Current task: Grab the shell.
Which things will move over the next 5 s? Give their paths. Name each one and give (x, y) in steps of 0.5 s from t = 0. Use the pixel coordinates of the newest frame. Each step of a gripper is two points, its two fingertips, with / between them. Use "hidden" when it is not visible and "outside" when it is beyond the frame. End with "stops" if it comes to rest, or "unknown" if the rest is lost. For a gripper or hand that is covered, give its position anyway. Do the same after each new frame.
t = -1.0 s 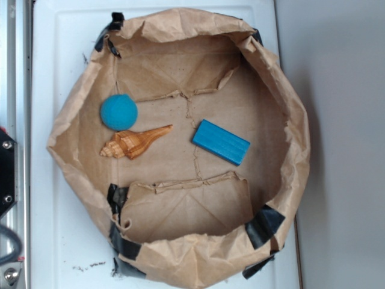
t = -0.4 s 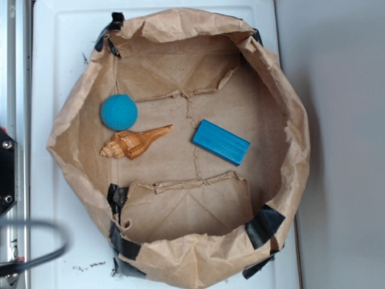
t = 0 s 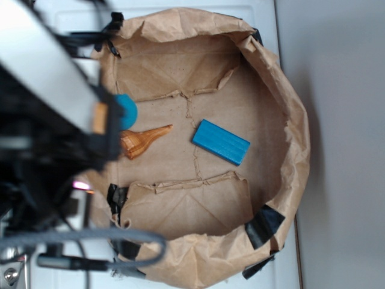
black robot gripper: (94, 96)/(82, 185) (123, 105)/(110, 176) (146, 110)/(134, 164) (168, 94)/(151, 151) (188, 82)/(171, 137) (186, 100)/(171, 152) (178, 116)/(164, 166) (162, 121)/(146, 172) (151, 99)/(136, 153) (153, 102)/(139, 155) (153, 117)/(140, 167)

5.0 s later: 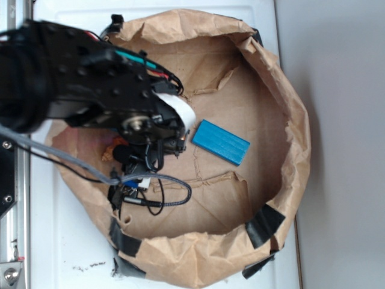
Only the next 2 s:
black robot gripper: (153, 117)/(140, 167) (149, 122)/(137, 167) (145, 126)/(134, 168) (140, 133)/(133, 160) (133, 132)/(126, 160)

